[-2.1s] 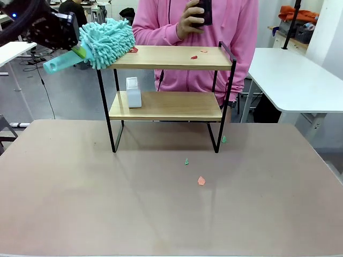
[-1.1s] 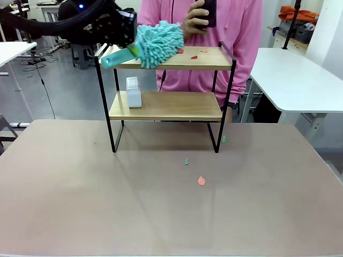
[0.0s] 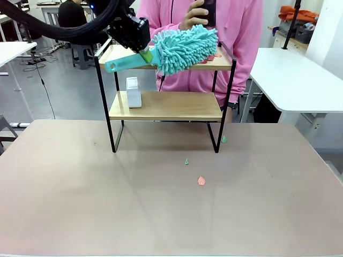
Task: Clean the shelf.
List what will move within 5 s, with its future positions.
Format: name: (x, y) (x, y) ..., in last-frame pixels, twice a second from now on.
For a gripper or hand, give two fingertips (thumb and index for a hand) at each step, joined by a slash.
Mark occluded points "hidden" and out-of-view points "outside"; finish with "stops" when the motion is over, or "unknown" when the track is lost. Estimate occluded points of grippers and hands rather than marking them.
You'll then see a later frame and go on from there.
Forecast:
turquoise microfiber duster: (173, 51) (169, 57) (150, 64) (137, 63) (52, 17) (5, 46) (8, 87) (3, 80) (3, 80) (7, 45) (74, 30)
black mesh pen holder: (204, 9) (204, 9) (204, 10) (204, 10) (203, 10) (203, 10) (201, 10) (199, 10) (184, 17) (171, 33) (168, 36)
red paper scrap: (210, 58) hidden (226, 160) stops
narrow red paper scrap: (203, 62) (188, 150) (186, 171) stops
small pink paper scrap: (218, 55) (229, 66) (222, 164) stops
hand on the left: (210, 6)/(204, 2) (209, 7)/(203, 2) (208, 8)/(203, 3) (208, 8)/(203, 3) (208, 8)/(202, 3) (207, 8)/(201, 3) (206, 8)/(200, 3) (204, 9)/(197, 4) (191, 12)/(174, 6) (181, 27)/(157, 19) outside
robot's left gripper: (152, 60)/(149, 60) (133, 61)/(131, 61) (97, 63)/(97, 63) (89, 64)/(89, 64) outside outside outside outside outside outside (17, 23)/(19, 28)

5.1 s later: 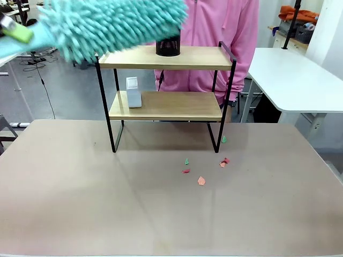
turquoise microfiber duster: (91, 28) (103, 50) (144, 93) (149, 132) (147, 147) (147, 146) (148, 146) (149, 147) (150, 147) (194, 118) (238, 89)
robot's left gripper: (31, 42)/(34, 46) (41, 60)/(43, 64) (64, 97)/(68, 100) (67, 123)/(70, 125) (65, 133)/(69, 135) (66, 132)/(70, 134) (66, 132)/(70, 134) (66, 133)/(70, 135) (65, 132)/(71, 135) (66, 120)/(79, 127) (45, 38)/(51, 60)
robot's right gripper: outside outside (278, 95)/(290, 76) (237, 131)/(247, 119) (234, 138)/(246, 128) (228, 160)/(243, 155) (228, 165)/(238, 162) (226, 167)/(232, 165) (227, 167)/(229, 167) (229, 166)/(231, 165) (274, 158)/(278, 156)

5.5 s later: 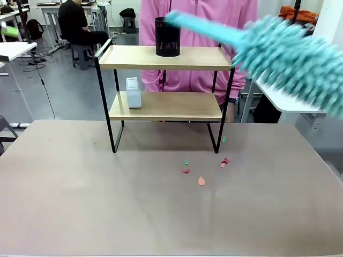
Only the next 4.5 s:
turquoise microfiber duster: (281, 60) (319, 69) (310, 106) (308, 109) (307, 109) (304, 106) (297, 57) (231, 24) (202, 10) (198, 10)
hand on the right: (224, 121)/(227, 127) (226, 117)/(228, 123) (264, 100)/(241, 101) (287, 83)/(265, 91) (279, 86)/(264, 91) (274, 85)/(263, 90) (259, 71)/(254, 79) (222, 51)/(217, 57) (206, 43)/(201, 49) (202, 43)/(197, 48)
robot's left gripper: (18, 35)/(10, 59) (32, 53)/(27, 80) (19, 48)/(13, 75) (19, 48)/(13, 75) (19, 48)/(13, 75) (19, 48)/(13, 75) (19, 48)/(13, 75) (53, 58)/(50, 86) (81, 97)/(76, 125) (80, 97)/(76, 125)
robot's right gripper: outside outside (332, 130)/(333, 126) (334, 127)/(335, 123) (332, 132)/(335, 118) (335, 136)/(341, 112) outside outside (285, 109)/(302, 76) (285, 108)/(303, 75)

